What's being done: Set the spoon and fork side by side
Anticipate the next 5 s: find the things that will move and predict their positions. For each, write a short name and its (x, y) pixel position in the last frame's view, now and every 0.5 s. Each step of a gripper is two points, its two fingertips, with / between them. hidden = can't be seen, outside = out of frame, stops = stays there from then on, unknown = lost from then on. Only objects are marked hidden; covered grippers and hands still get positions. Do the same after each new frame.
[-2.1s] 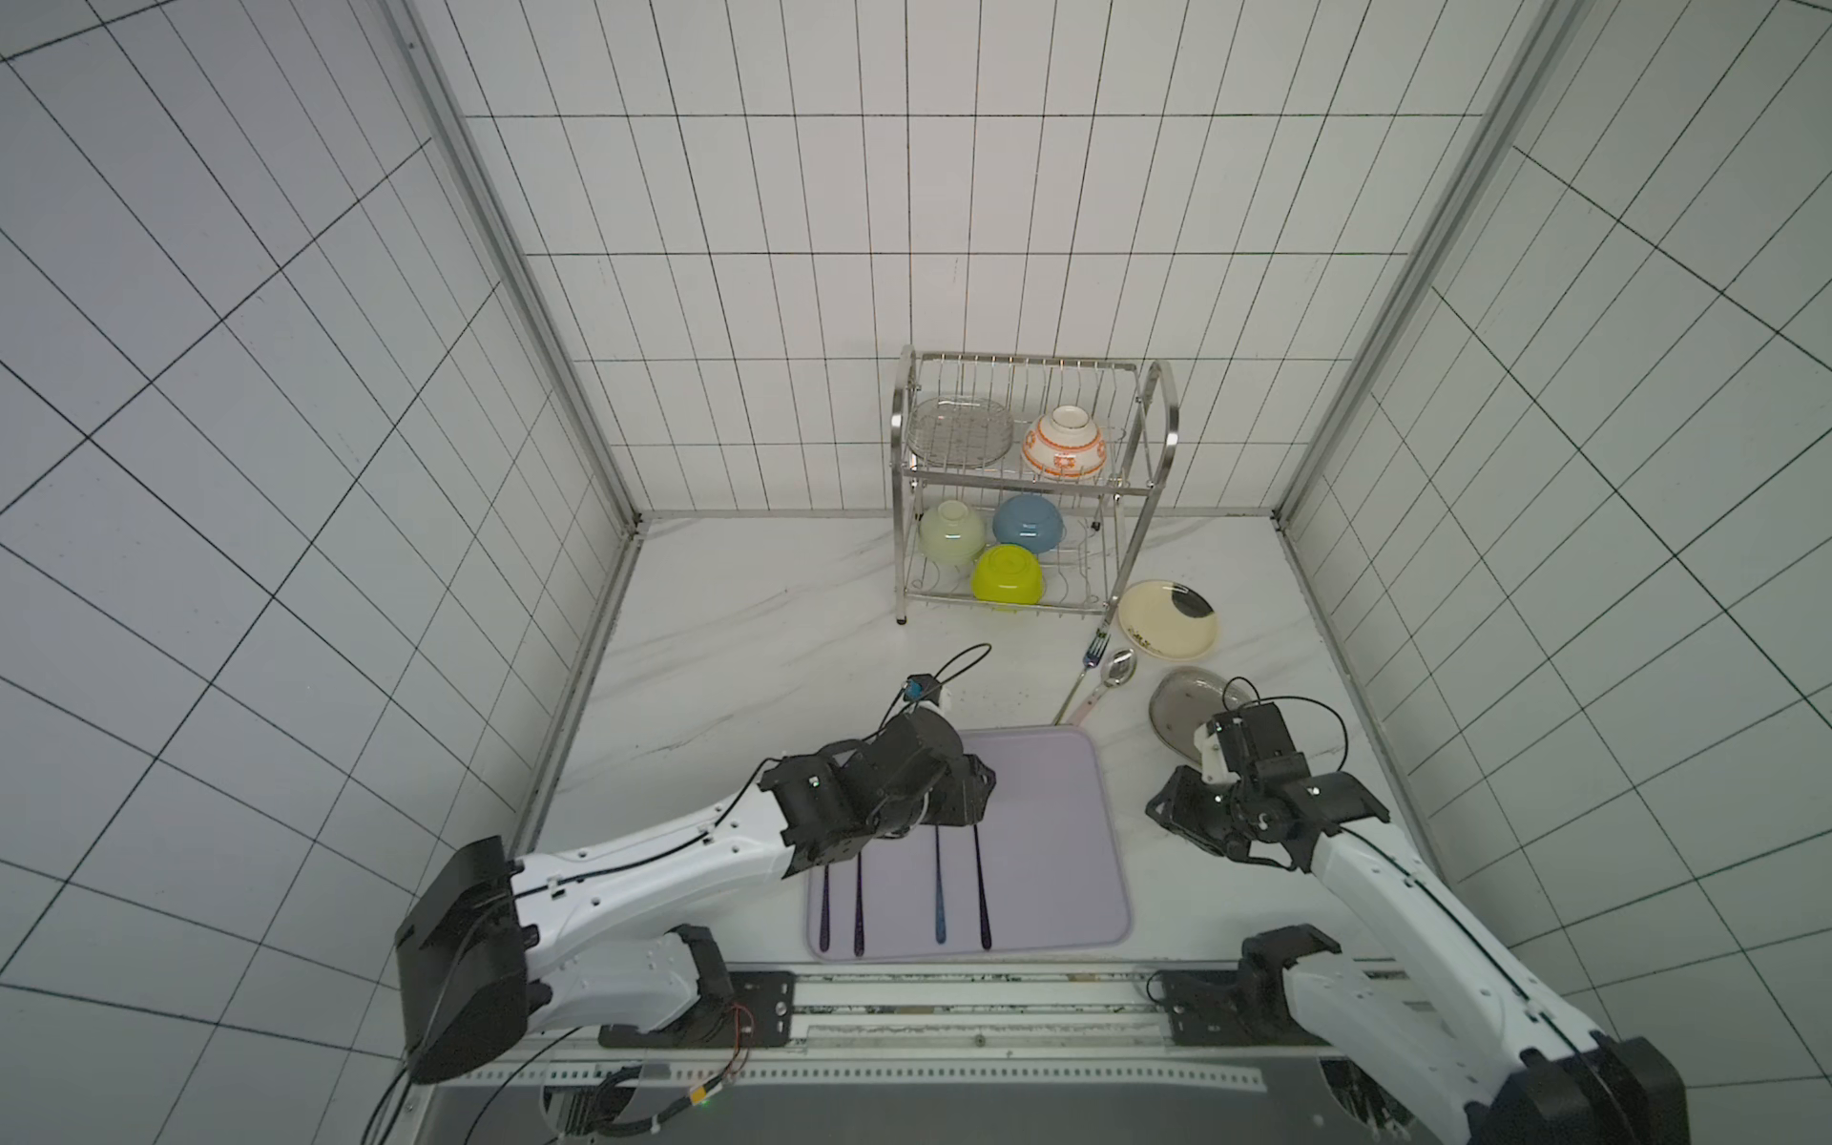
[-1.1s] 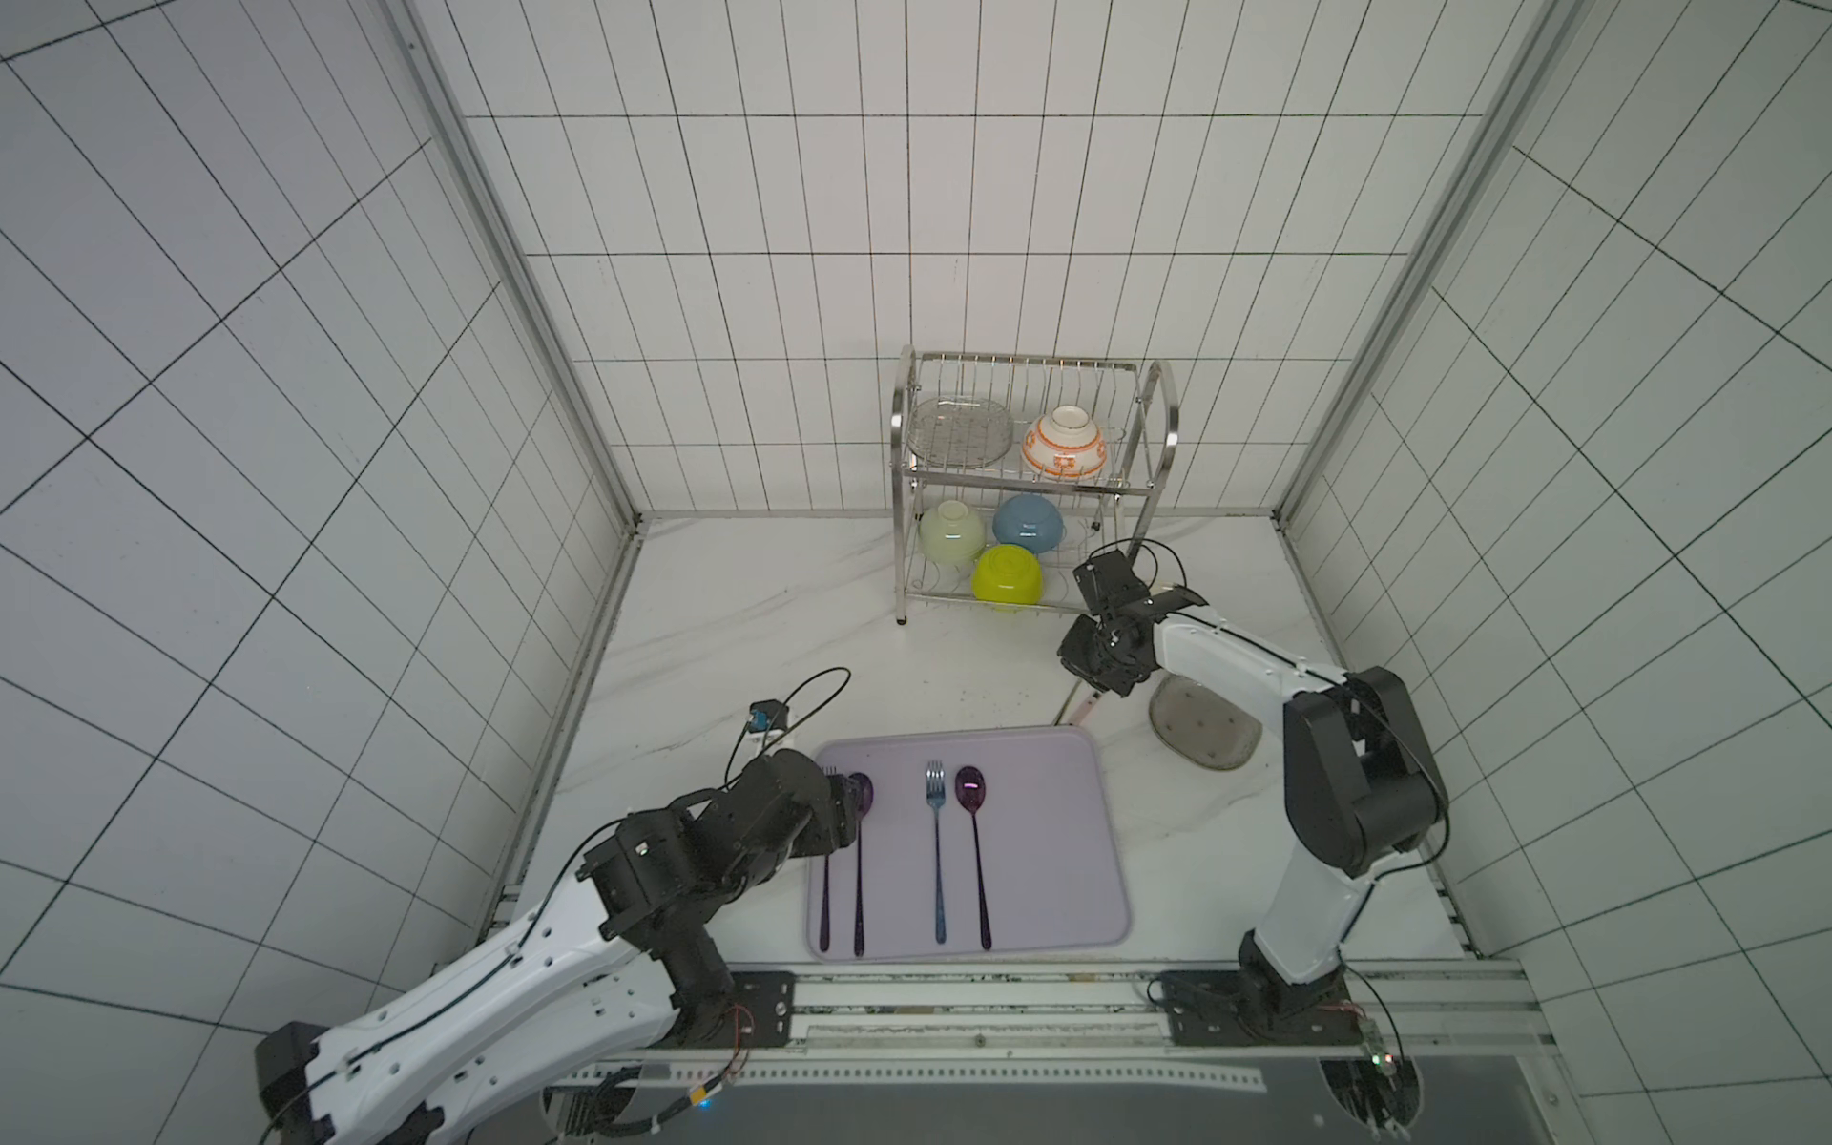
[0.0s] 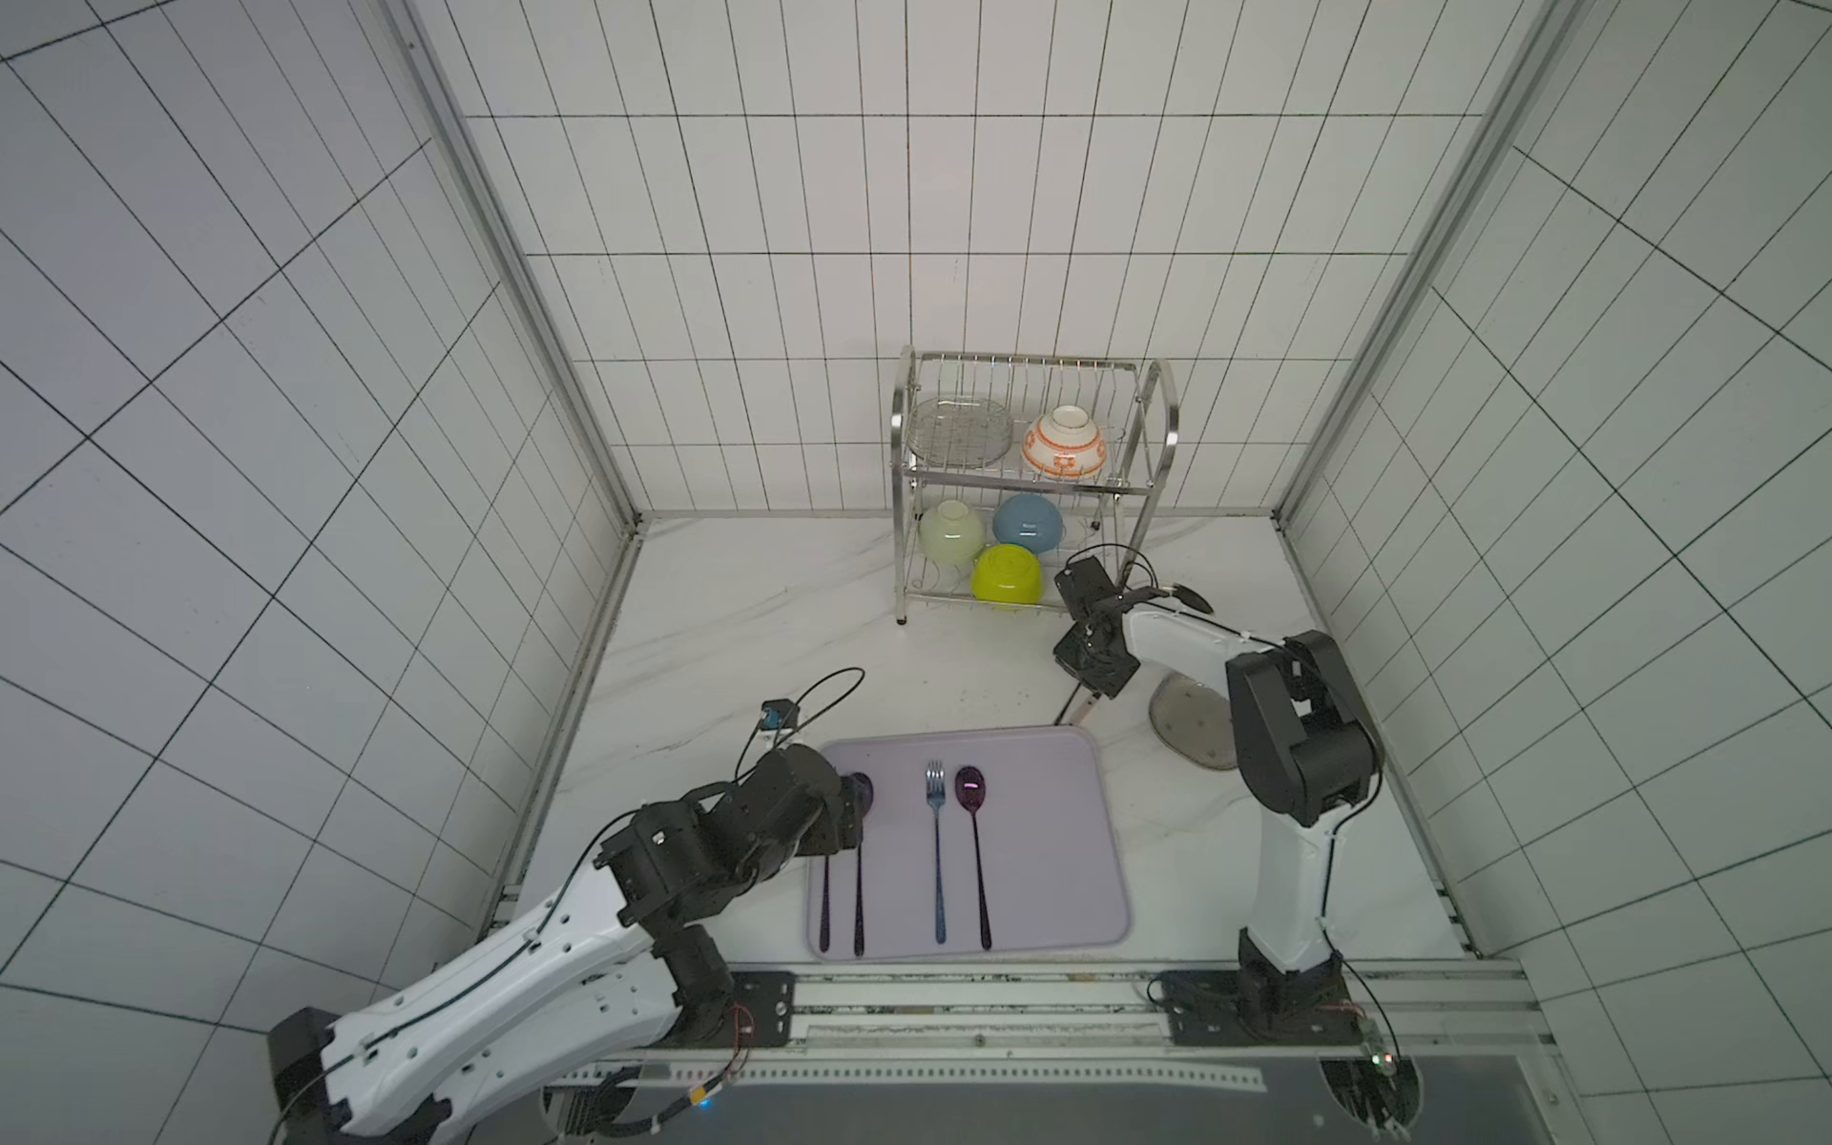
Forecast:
iridescent metal fork: (1082, 676) (1096, 681) (1088, 684) (1087, 684) (1085, 684) (1089, 683) (1108, 683) stops
robot's right gripper: (1083, 672)/(1088, 677) (1111, 673)/(1112, 674) (1140, 637)/(1141, 638) (1122, 657)/(1140, 670) (1079, 683)/(1097, 695) (1091, 684)/(1091, 685) (1130, 676)/(1131, 677) (1148, 651)/(1148, 651) (1153, 643)/(1165, 654) (1106, 683)/(1123, 698) (1114, 686)/(1121, 693)

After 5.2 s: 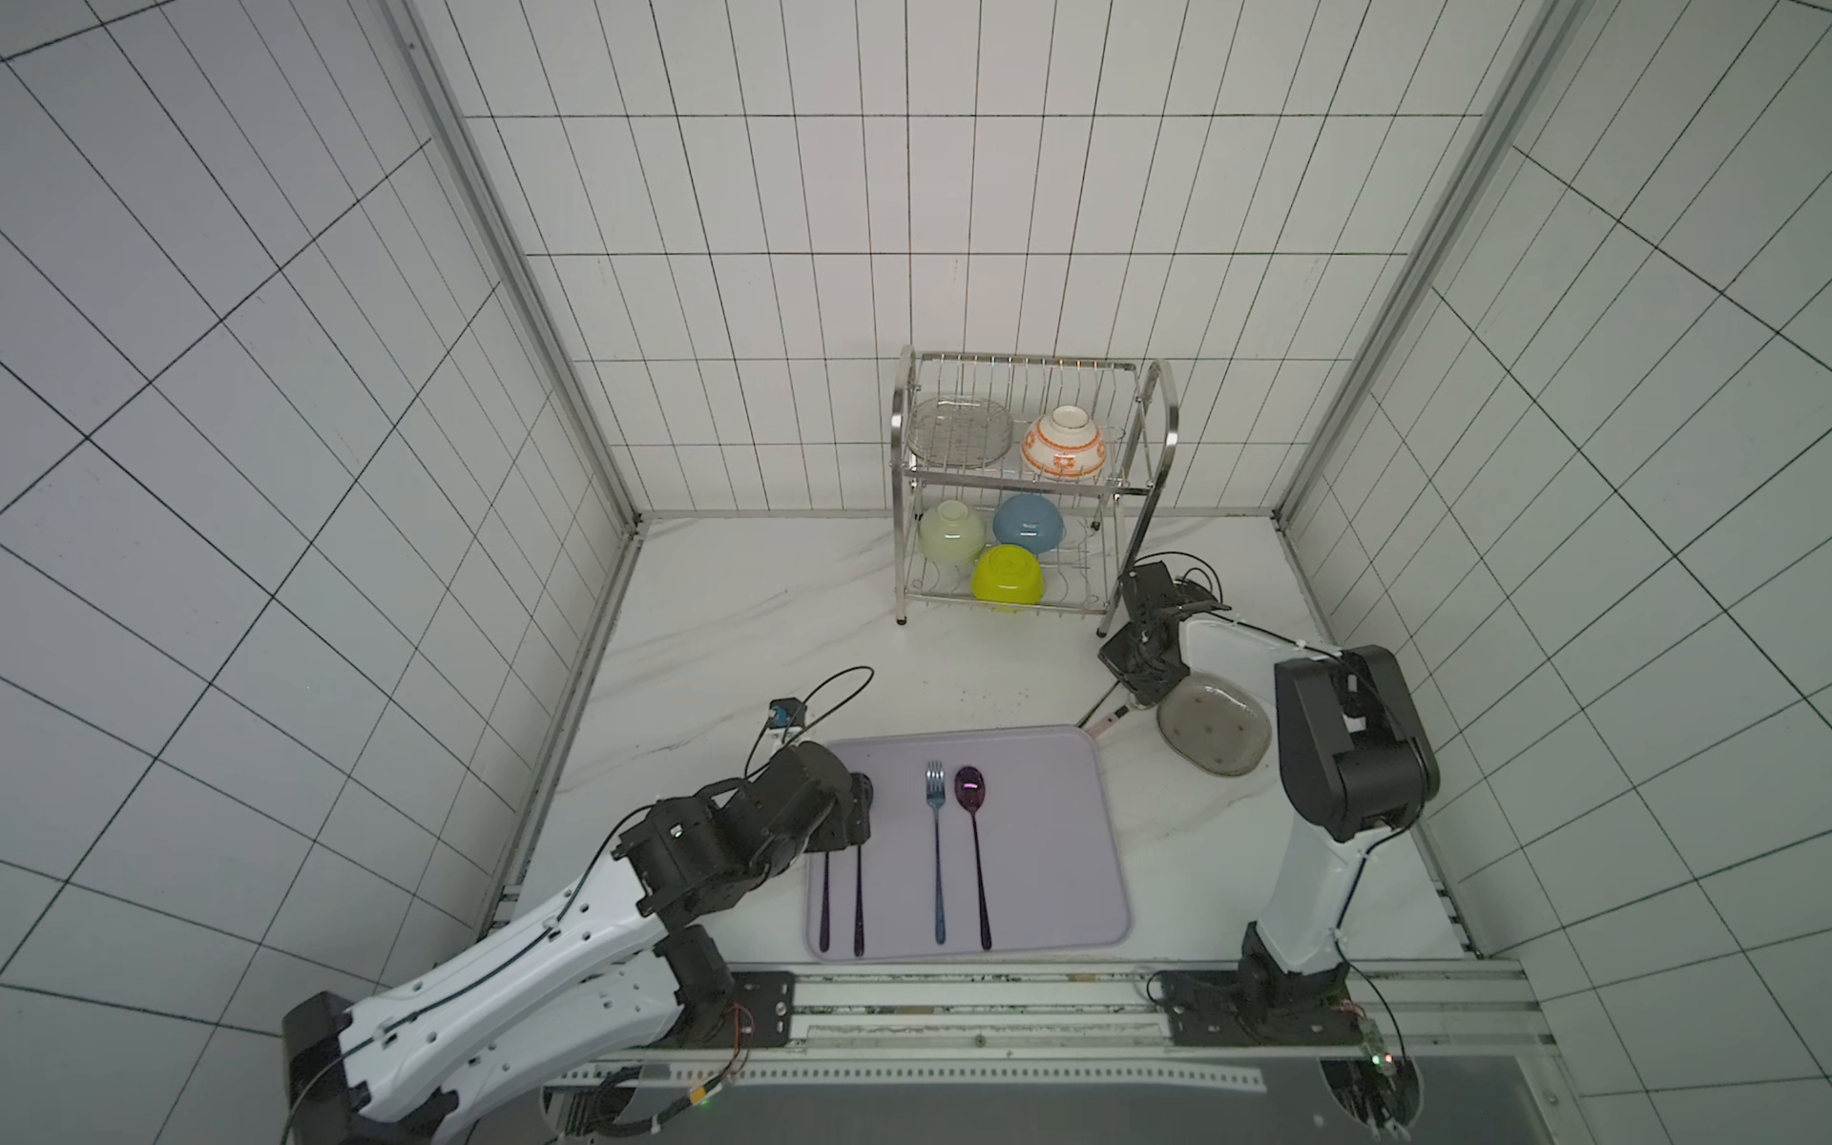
iridescent metal fork: (1116, 684) (1120, 679) (1124, 674) (1125, 673) (1127, 673) (1135, 667) (1146, 653) (1131, 733) (1100, 825) (1073, 841) (1062, 856)
robot's right gripper: (1126, 677)/(1127, 677) (1140, 662)/(1140, 662) (1163, 636)/(1163, 636) (1138, 654)/(1156, 667) (1135, 655)/(1152, 669) (1136, 655)/(1143, 661) (1161, 631)/(1162, 632) (1167, 675)/(1168, 675) (1083, 810)/(1084, 810) (1046, 817)/(1047, 817) (1058, 826)/(1059, 826)

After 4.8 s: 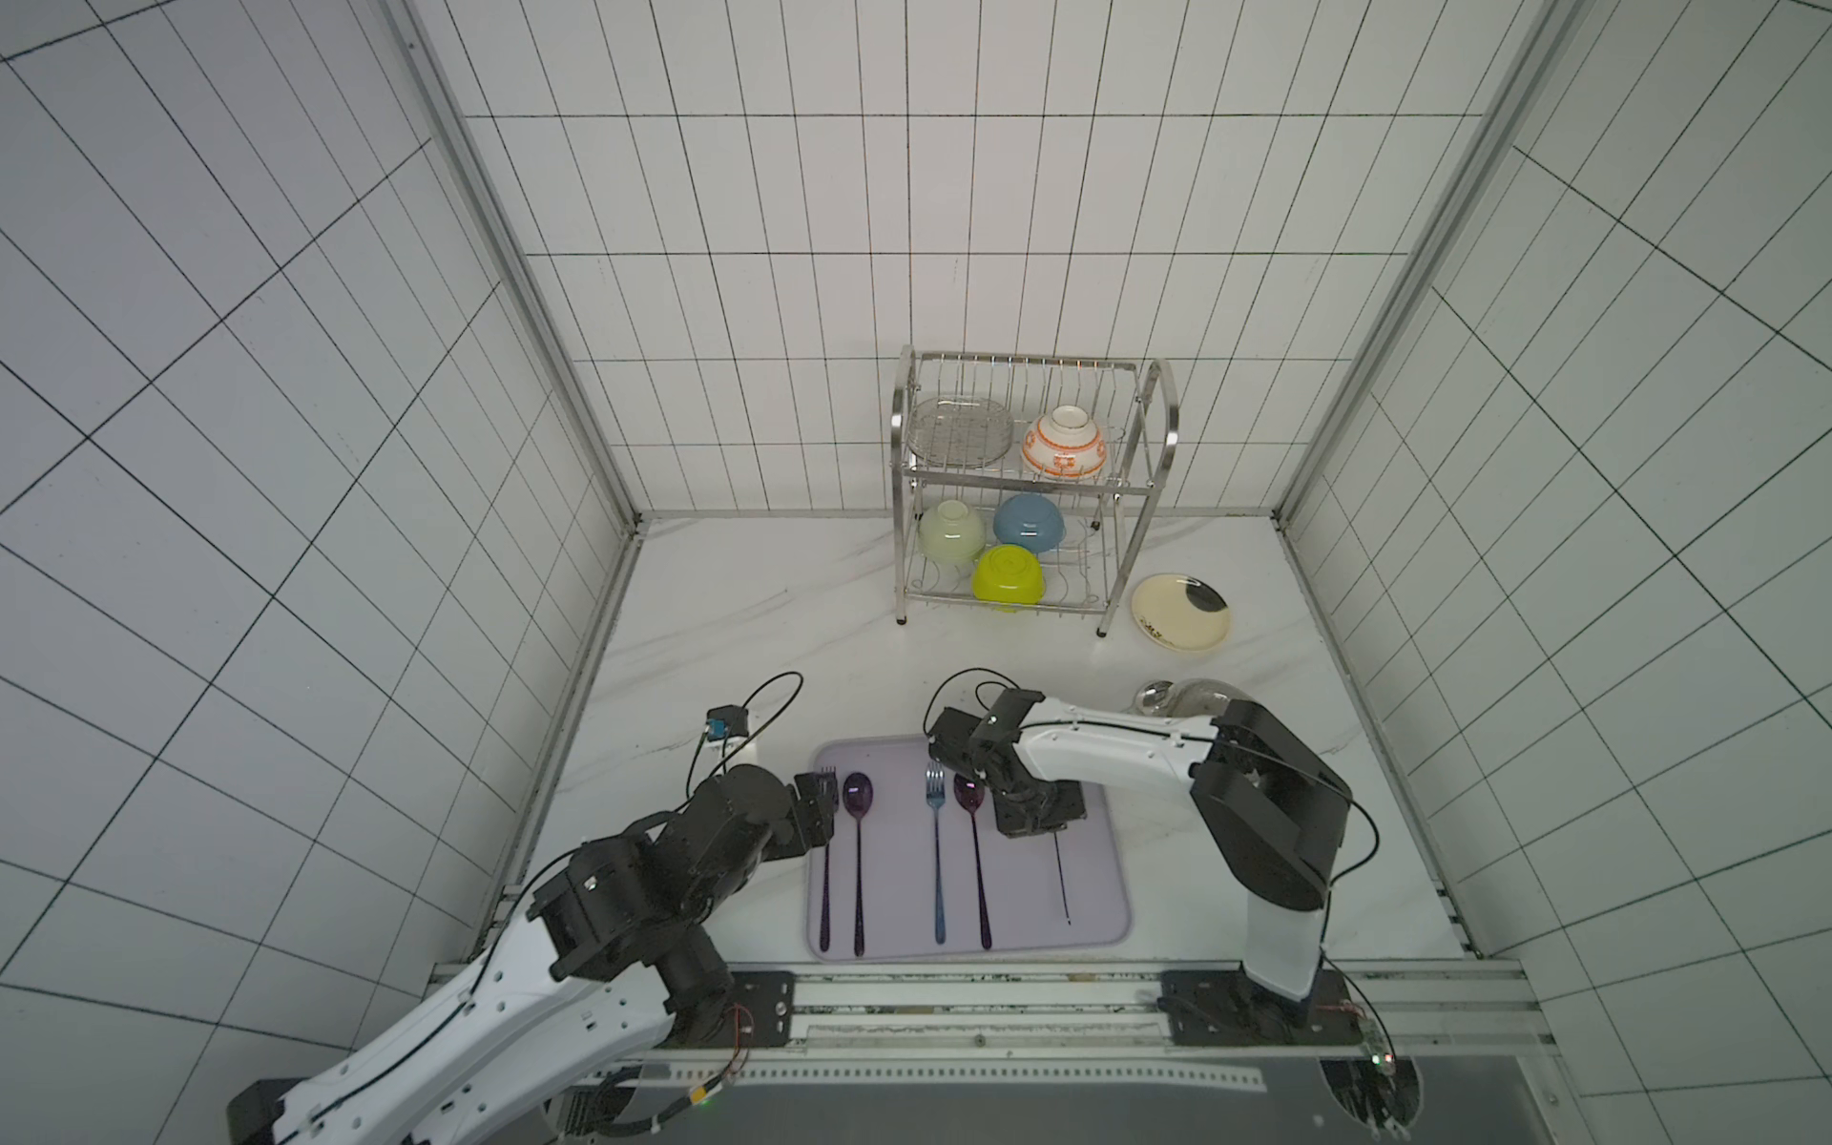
spoon with pink handle: (1136, 707) (1136, 707) hidden (1136, 707) (1135, 709) (1134, 710) (1152, 708) (1182, 704) (1154, 753) (1125, 802) (1096, 850)
robot's right gripper: (1056, 821)/(1057, 821) (1056, 830)/(1065, 828) (1044, 815)/(1061, 813) (1131, 733)/(1157, 748) (1109, 708)/(1129, 726) (1110, 714)/(1120, 723) (1134, 689)/(1139, 694) (1194, 673)/(1200, 677) (1112, 787)/(1119, 788) (1087, 823)/(1095, 824) (1089, 831)/(1096, 830)

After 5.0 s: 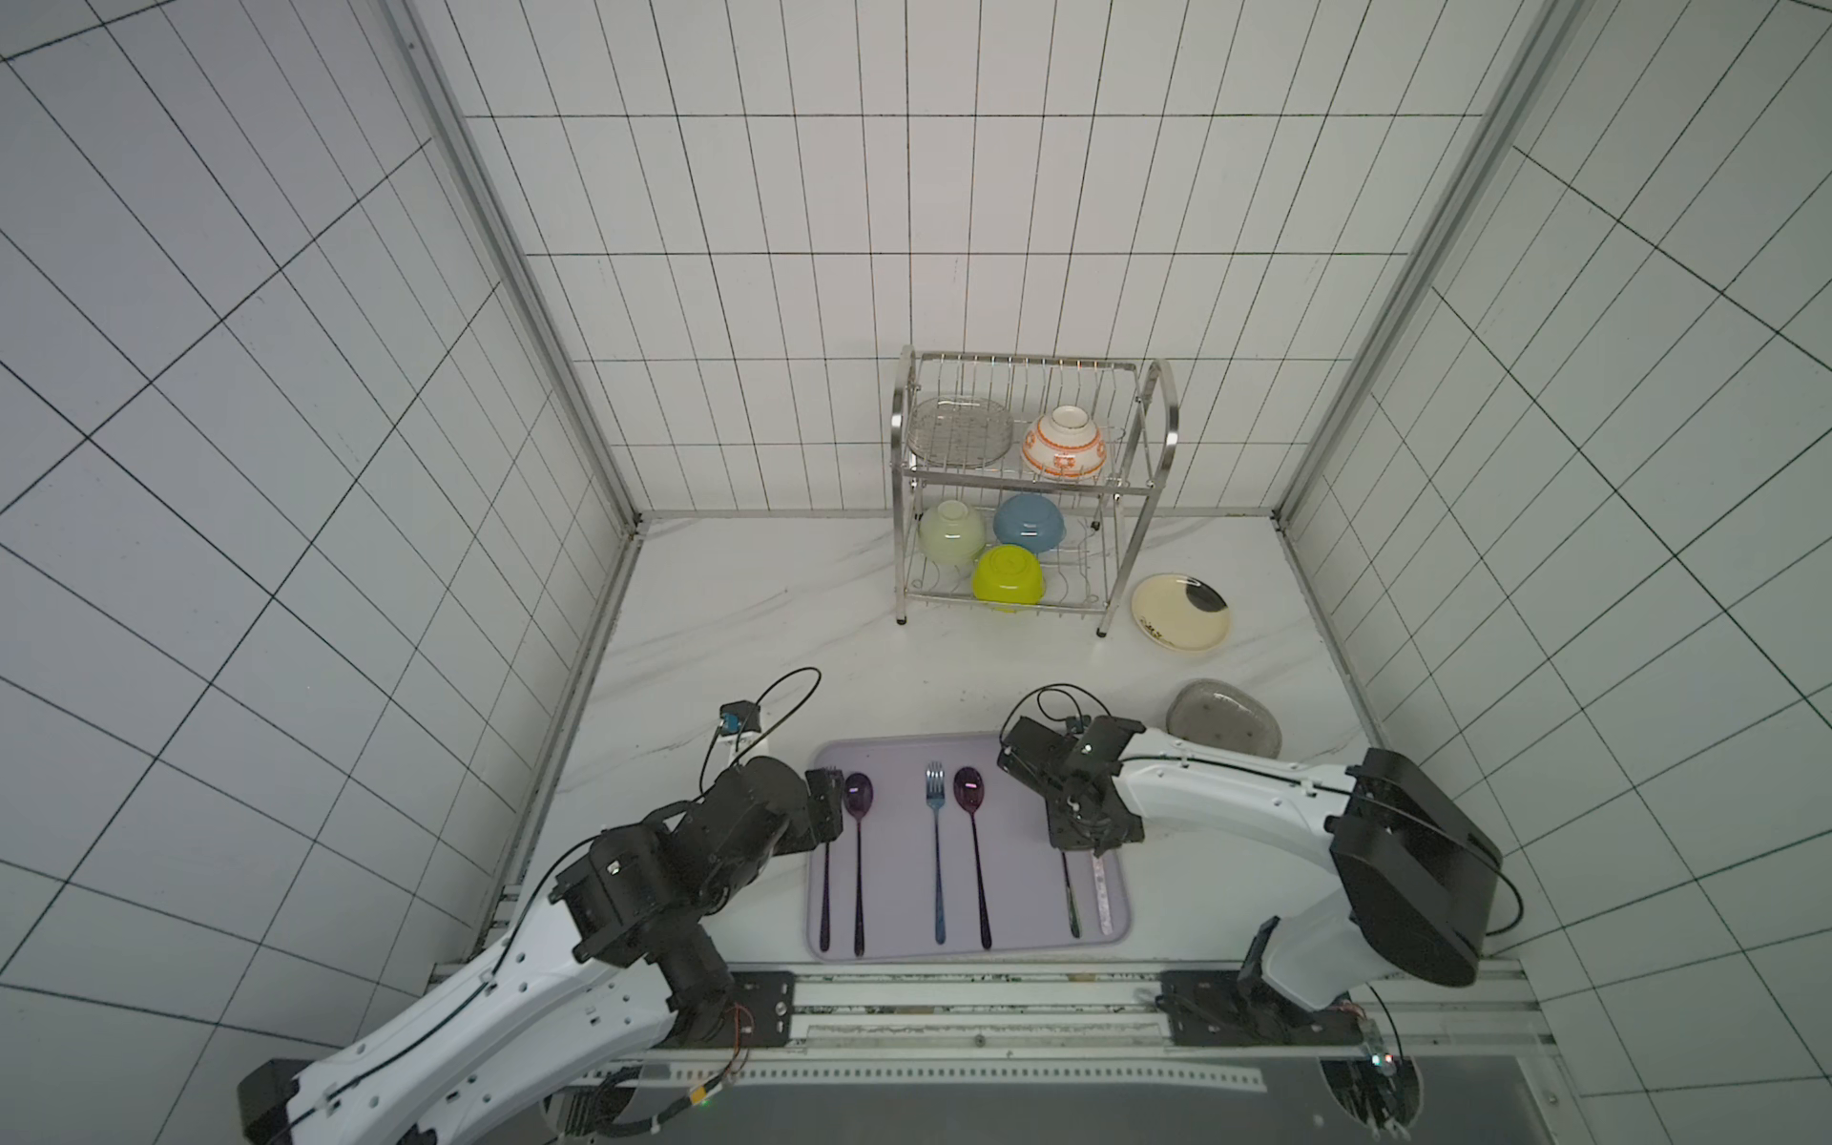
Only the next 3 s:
robot's left gripper: (772, 792)/(839, 779) (772, 792)/(839, 779) (772, 792)/(840, 779) (774, 784)/(852, 772) (667, 677)/(742, 644) (664, 695)/(730, 668) (689, 658)/(754, 643)
robot's right gripper: (1089, 831)/(1096, 830) (1090, 835)/(1097, 834) (1085, 835)/(1101, 833) (1078, 757)/(1128, 755) (1229, 631)/(1301, 657) (1194, 670)/(1262, 680) (1196, 655)/(1264, 665)

